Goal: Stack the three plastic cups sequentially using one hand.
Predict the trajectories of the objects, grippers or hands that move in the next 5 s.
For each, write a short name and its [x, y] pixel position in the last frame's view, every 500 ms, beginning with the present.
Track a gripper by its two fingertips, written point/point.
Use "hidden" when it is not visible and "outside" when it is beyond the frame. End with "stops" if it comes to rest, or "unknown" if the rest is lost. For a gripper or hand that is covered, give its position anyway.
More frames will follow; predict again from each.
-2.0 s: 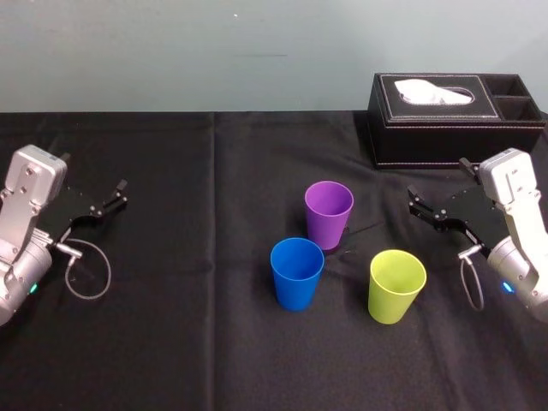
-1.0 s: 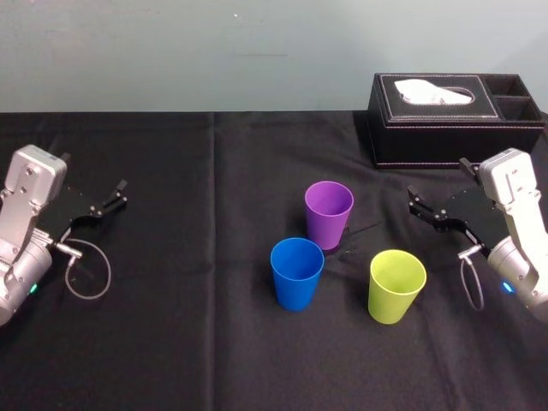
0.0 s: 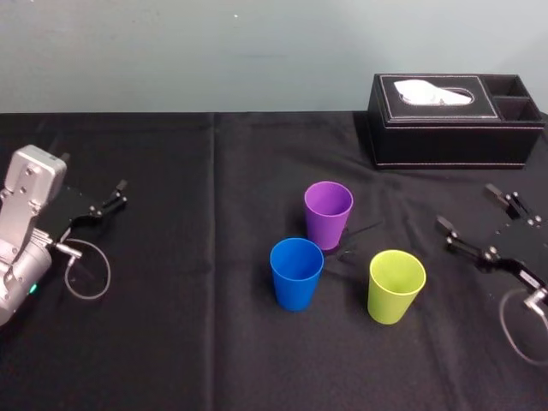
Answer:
lime green plastic cup: [396, 285] [396, 285] [396, 285] [396, 285] [396, 285] [396, 285] [396, 285] [396, 285] [404, 276] [401, 252] [388, 221]
robot's right gripper: [440, 218]/[484, 189] [446, 286]/[480, 244] [416, 322]/[447, 280] [400, 320]/[431, 280] [390, 304]/[420, 265] [368, 296]/[398, 258] [371, 294]/[397, 260] [373, 290]/[395, 262] [376, 285]/[400, 257] [387, 257]/[413, 231] [371, 221]/[400, 196]

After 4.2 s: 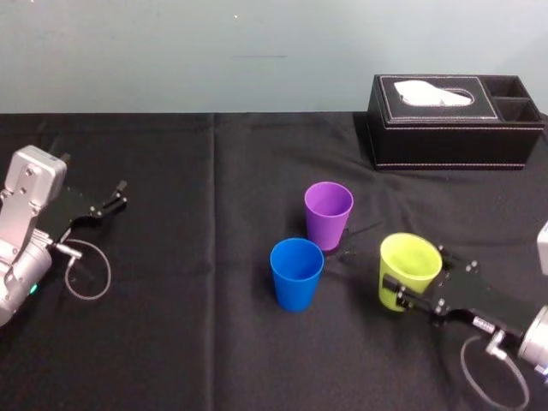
lime green plastic cup: [408, 271] [396, 240] [383, 209] [369, 182] [350, 174] [339, 173] [334, 178] [329, 183] [329, 188] [329, 207] [329, 207]
robot's right gripper: [384, 273]/[409, 247] [383, 243]/[410, 217] [364, 205]/[393, 180] [343, 181]/[372, 158] [324, 172]/[352, 150] [313, 168]/[340, 146] [305, 172]/[332, 151] [306, 184]/[332, 163] [306, 183]/[333, 161] [302, 186]/[338, 157] [305, 181]/[340, 152]

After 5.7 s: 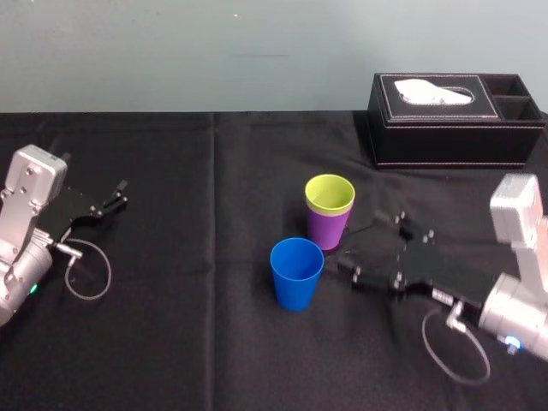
blue plastic cup: [296, 273] [296, 273] [296, 273] [296, 273] [296, 273] [297, 272] [298, 271] [309, 256] [333, 219] [357, 182] [346, 160]
robot's right gripper: [338, 255]/[371, 216] [329, 295]/[360, 254] [310, 299]/[340, 259] [290, 290]/[320, 253] [272, 285]/[302, 248] [276, 281]/[299, 252] [277, 279]/[299, 252] [283, 270]/[306, 243] [307, 237]/[334, 211] [331, 185]/[361, 162] [322, 163]/[352, 142]

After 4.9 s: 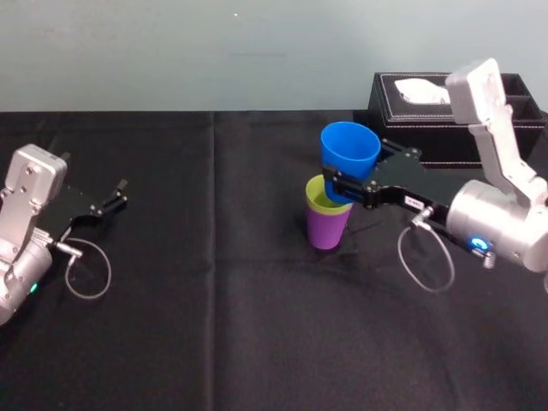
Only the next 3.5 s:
blue plastic cup: [348, 161] [335, 156] [332, 164] [333, 173] [331, 186] [330, 202] stops
robot's right gripper: [324, 164]/[354, 144] [312, 158]/[340, 139] [311, 166]/[339, 147] [311, 179]/[339, 159] [310, 180]/[340, 158] [306, 182]/[344, 155] [336, 167]/[378, 143] [405, 176]/[452, 157]

